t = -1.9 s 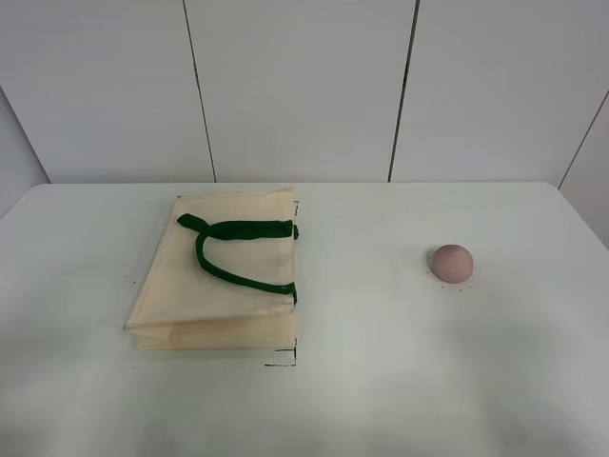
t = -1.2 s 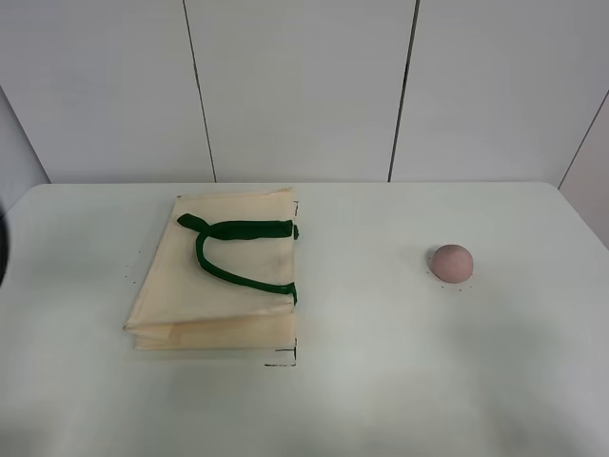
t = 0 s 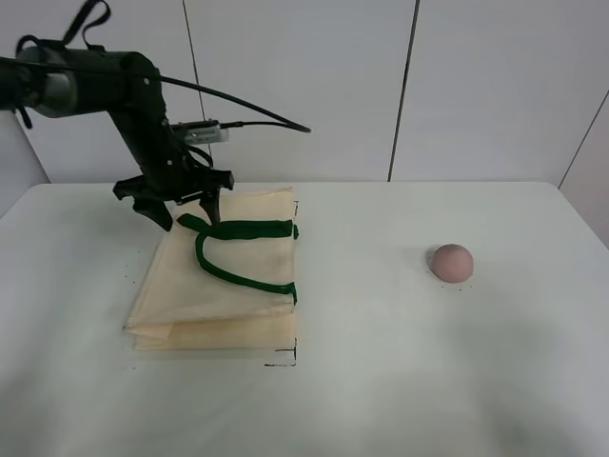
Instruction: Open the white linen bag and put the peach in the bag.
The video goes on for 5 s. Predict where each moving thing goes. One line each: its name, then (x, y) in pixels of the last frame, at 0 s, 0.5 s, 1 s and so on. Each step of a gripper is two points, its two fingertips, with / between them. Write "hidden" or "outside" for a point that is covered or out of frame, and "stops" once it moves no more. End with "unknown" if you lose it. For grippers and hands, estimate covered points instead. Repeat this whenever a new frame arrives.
white linen bag with green handles: (222, 271) (222, 272) (222, 272) (213, 269) (206, 250) (219, 227) stops
pink peach: (452, 264) (452, 264) (452, 264) (452, 264) (452, 264) (452, 264) (452, 264) (452, 264) (452, 264) (450, 191) (321, 149)
left gripper: (168, 231)/(216, 226) (180, 255)/(225, 251) (196, 266)/(223, 264) (192, 218)/(199, 217) (169, 89)/(178, 90) (155, 57)/(165, 56) stops
right gripper: outside outside outside outside outside outside (481, 240)/(547, 228) (442, 257)/(497, 244) (444, 267)/(466, 254) (445, 198)/(461, 184) (313, 154)/(329, 140)

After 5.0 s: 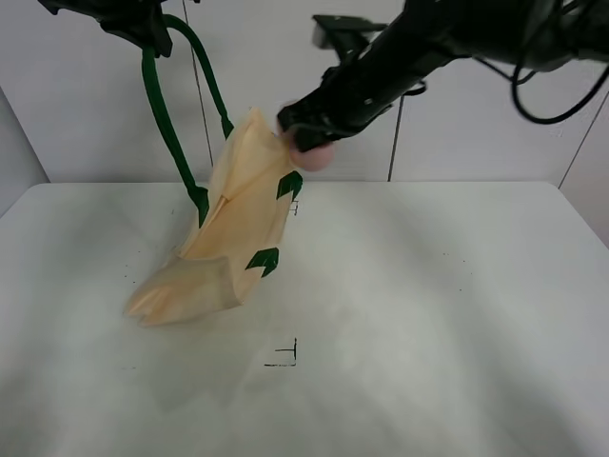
white linen bag with green handles: (220, 228) (220, 229) (225, 230) (227, 230) (227, 230) (227, 230) (227, 230) (227, 230) (234, 243) (235, 265) (235, 266)
pink peach: (309, 147) (267, 195) (221, 237) (214, 244) (214, 245) (214, 245) (214, 245) (214, 245) (219, 249) hidden hidden
left gripper: (158, 57)/(168, 56) (159, 57)/(169, 56) (159, 57)/(169, 56) (159, 57)/(169, 56) (159, 57)/(169, 56) (159, 57)/(169, 56) (159, 57)/(169, 56) (159, 57)/(169, 56) (170, 91)/(180, 90) (208, 202)/(220, 200) (168, 203)/(208, 204)
right gripper: (301, 151)/(317, 137) (254, 204)/(278, 188) (259, 210)/(309, 193) (385, 188)/(441, 181) (447, 185)/(506, 182) outside outside outside outside outside outside

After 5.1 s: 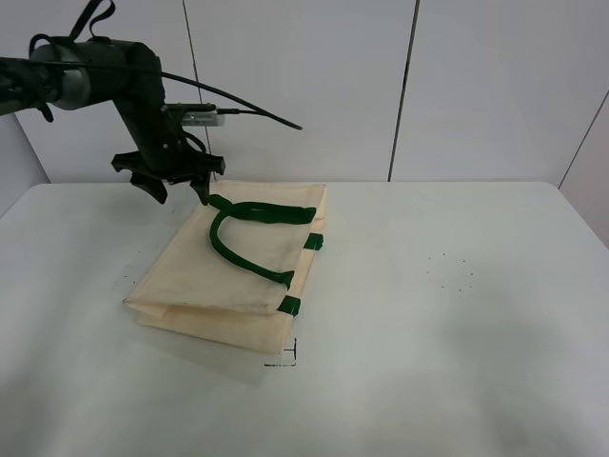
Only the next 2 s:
left gripper: (162, 204)/(206, 205) (94, 202)/(142, 199) (9, 218)/(75, 215) outside outside

